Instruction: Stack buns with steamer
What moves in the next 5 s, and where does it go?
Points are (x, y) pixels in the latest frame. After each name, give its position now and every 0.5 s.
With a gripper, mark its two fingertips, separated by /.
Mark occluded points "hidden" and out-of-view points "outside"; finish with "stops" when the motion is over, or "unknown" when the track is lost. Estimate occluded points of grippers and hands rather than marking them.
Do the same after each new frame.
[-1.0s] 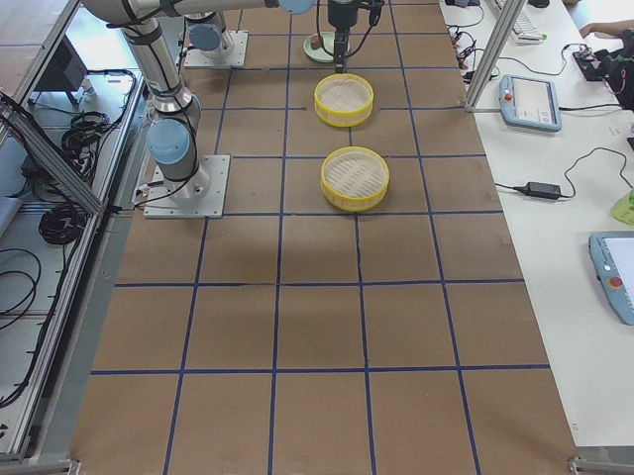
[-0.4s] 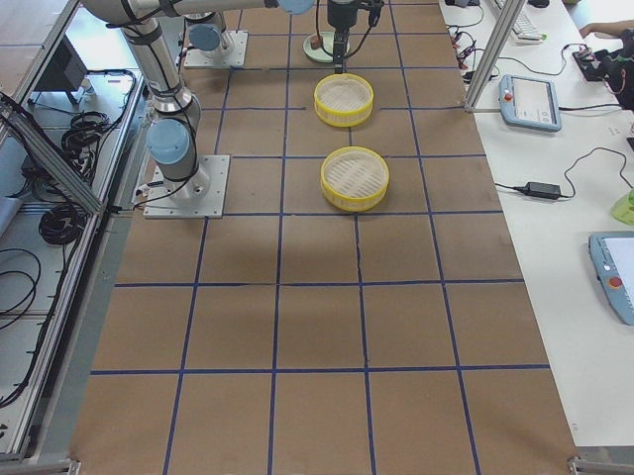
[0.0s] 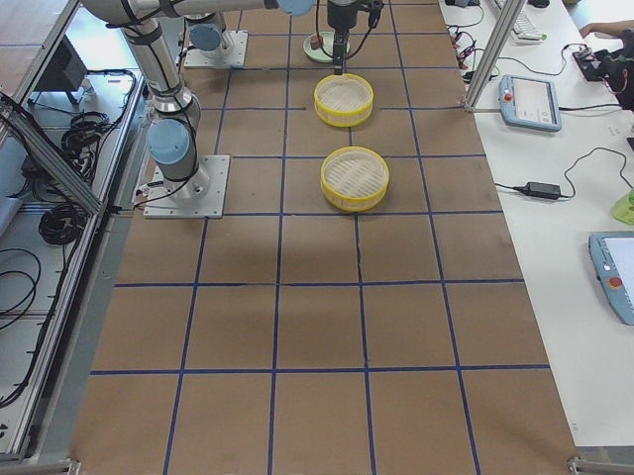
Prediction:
yellow steamer basket: (355, 178) (355, 178) (355, 178) (355, 178) (355, 178) (355, 177) (357, 165) (357, 140) (356, 116) (349, 95) (345, 86)
white bun: hidden hidden hidden hidden (339, 44) (343, 45) (345, 72) hidden hidden hidden hidden
right gripper: (339, 74)/(339, 69) (343, 98)/(343, 92) (350, 140)/(350, 133) (357, 181)/(357, 174) (362, 211)/(362, 203) (361, 205)/(361, 201) (363, 193)/(363, 189) (361, 166)/(361, 162) (358, 141)/(358, 137) (347, 117)/(347, 113) (343, 107)/(343, 103)
left gripper: outside outside outside outside (339, 45)/(339, 41) (344, 46)/(344, 41) (346, 73)/(346, 68) (348, 72)/(348, 67) (346, 66)/(346, 61) (333, 49)/(333, 44) (327, 43)/(327, 38)

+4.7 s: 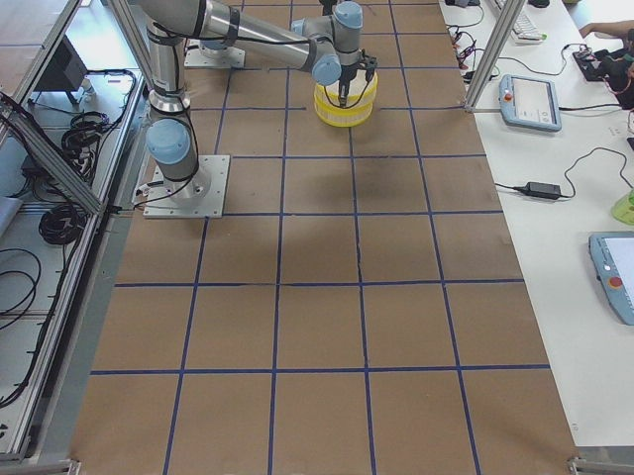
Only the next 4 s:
right gripper: (343, 107)/(343, 103) (342, 107)/(342, 103) (342, 108)/(342, 104) (343, 106)/(343, 101) (347, 100)/(347, 95) (344, 92)/(344, 86) (340, 81)/(340, 76) (336, 76)/(336, 71) (334, 77)/(334, 72)
left gripper: (328, 42)/(328, 37) (326, 44)/(326, 39) (324, 46)/(324, 42) (324, 50)/(324, 46) (325, 57)/(325, 53) outside outside outside outside

